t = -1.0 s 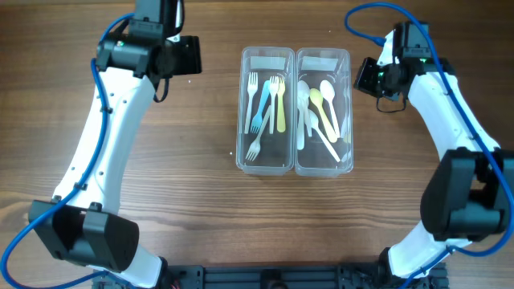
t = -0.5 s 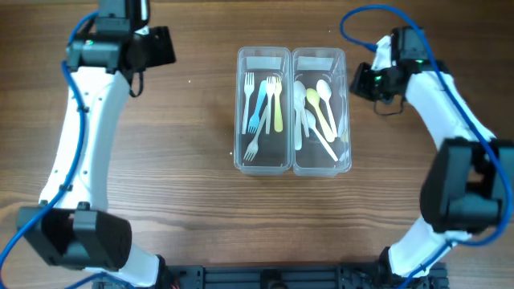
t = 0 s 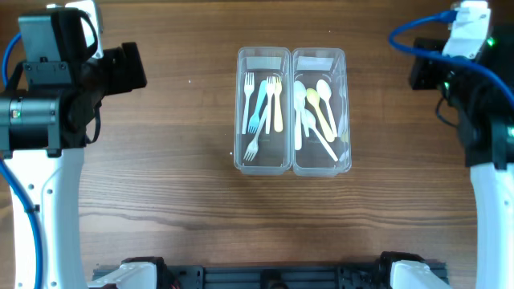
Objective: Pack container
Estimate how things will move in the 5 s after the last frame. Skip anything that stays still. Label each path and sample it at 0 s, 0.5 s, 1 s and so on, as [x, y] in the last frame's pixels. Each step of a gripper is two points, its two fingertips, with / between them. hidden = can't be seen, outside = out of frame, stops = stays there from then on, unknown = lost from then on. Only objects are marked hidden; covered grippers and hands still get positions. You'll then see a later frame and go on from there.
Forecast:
robot's left gripper: [83, 68]/[137, 61] [82, 69]/[137, 62] [82, 69]/[137, 62] [82, 69]/[138, 62] [82, 69]/[137, 62] [82, 69]/[137, 62] [82, 69]/[137, 62] [76, 81]/[134, 75] [124, 147]/[171, 148] [133, 156]/[176, 158] [141, 158]/[183, 161]
robot's right gripper: [416, 40]/[423, 39] [393, 44]/[445, 37] [410, 41]/[470, 31] [412, 115]/[474, 111] [381, 142]/[431, 139] [371, 150]/[417, 147] stops

